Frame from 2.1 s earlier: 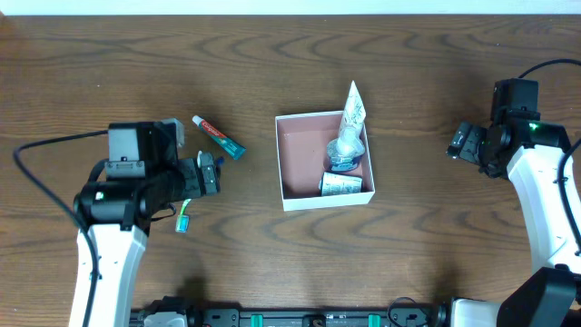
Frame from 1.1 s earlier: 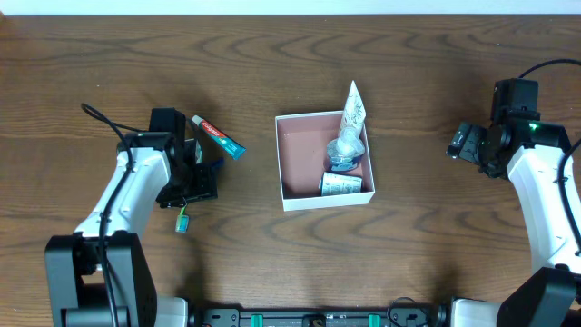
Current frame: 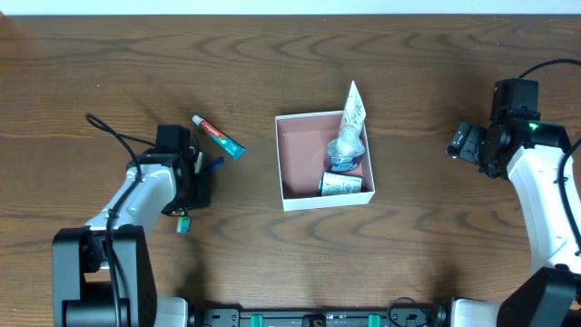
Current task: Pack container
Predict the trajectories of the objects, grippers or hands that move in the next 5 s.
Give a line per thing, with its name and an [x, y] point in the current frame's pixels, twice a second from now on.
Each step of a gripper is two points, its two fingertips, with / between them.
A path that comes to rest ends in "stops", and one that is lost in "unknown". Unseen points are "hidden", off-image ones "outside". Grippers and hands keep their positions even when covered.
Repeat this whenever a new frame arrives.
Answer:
green and white toothbrush: [190, 193] [191, 189] [207, 163] [255, 130] [293, 144] [294, 159] stops
robot's left gripper: [184, 197]/[202, 195] [193, 205]/[194, 205] [200, 176]/[201, 176] [280, 129]/[281, 129] [299, 146]/[300, 146] [289, 144]/[311, 146] [204, 155]/[236, 151] [177, 153]/[216, 149] [185, 157]/[221, 163] [202, 168]/[222, 173] [203, 169]/[223, 173]

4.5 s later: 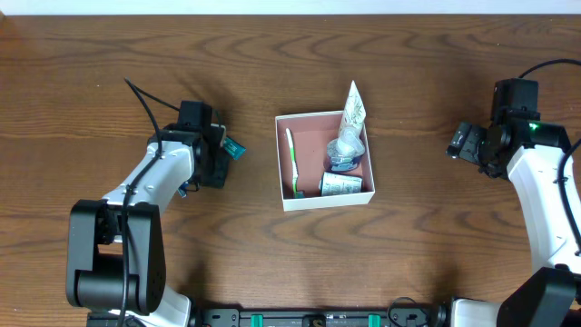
blue razor: [199, 175] [199, 175] [199, 175] [205, 170] [222, 157] [238, 143] [276, 149] [310, 158] stops
robot's left gripper: [202, 168]/[222, 173] [203, 169]/[223, 173] [203, 159]/[225, 167] [212, 169]/[220, 172] [215, 175]/[216, 175] [241, 140]/[242, 140] [290, 110]/[291, 110] [302, 114]/[321, 112] [243, 106]/[263, 100] [210, 119]/[229, 112] [212, 128]/[229, 118]

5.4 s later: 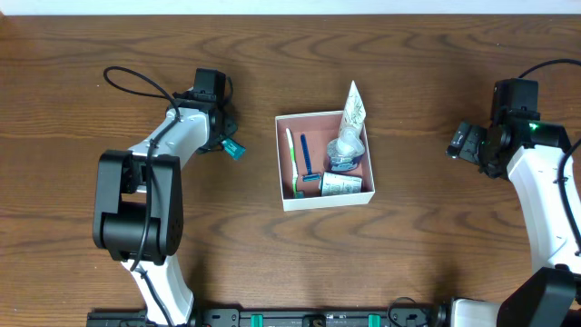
Colgate toothpaste tube: [219, 137] [252, 134] [285, 130] [296, 141] [290, 150] [285, 162] stops
robot's left gripper: [208, 133]/[223, 124] [232, 129]/[233, 129] [283, 101]/[284, 102] [299, 131]/[300, 131] [293, 142]/[294, 142] [285, 139]/[309, 138] [262, 117]/[294, 116] [203, 170]/[257, 180] [178, 214]/[231, 223] [156, 198]/[207, 196] [169, 190]/[214, 189]

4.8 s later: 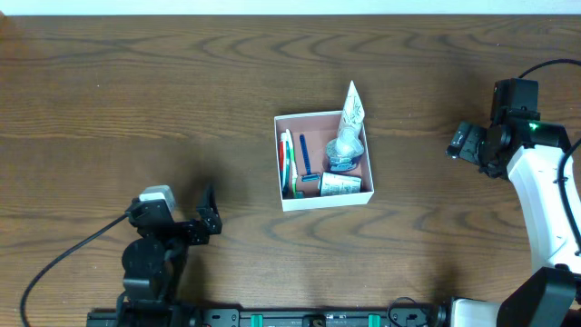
robot's right gripper: [461, 147]/[505, 167] [461, 147]/[505, 167] [461, 147]/[505, 167] [461, 147]/[505, 167] [461, 147]/[505, 167] [428, 140]/[470, 155] [366, 159]/[409, 154] [361, 170]/[403, 165] [371, 172]/[414, 169] [376, 176]/[421, 175] [347, 191]/[390, 183]

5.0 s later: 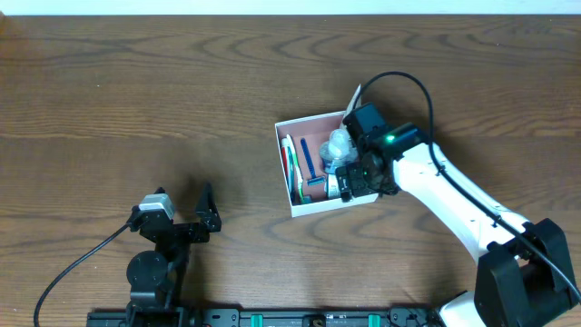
blue razor: [310, 163] [305, 163] [301, 163] stops
clear pump bottle: [339, 152] [329, 153] [324, 153] stops
robot's right gripper: [347, 191]/[390, 183] [338, 193]/[381, 185] [331, 194]/[374, 186] [329, 194]/[372, 187] [354, 150]/[405, 144] [360, 148]/[413, 142] [363, 123]/[418, 120] [461, 133]/[521, 143] [430, 172]/[477, 176] [418, 183]/[463, 184] [426, 182]/[471, 183]

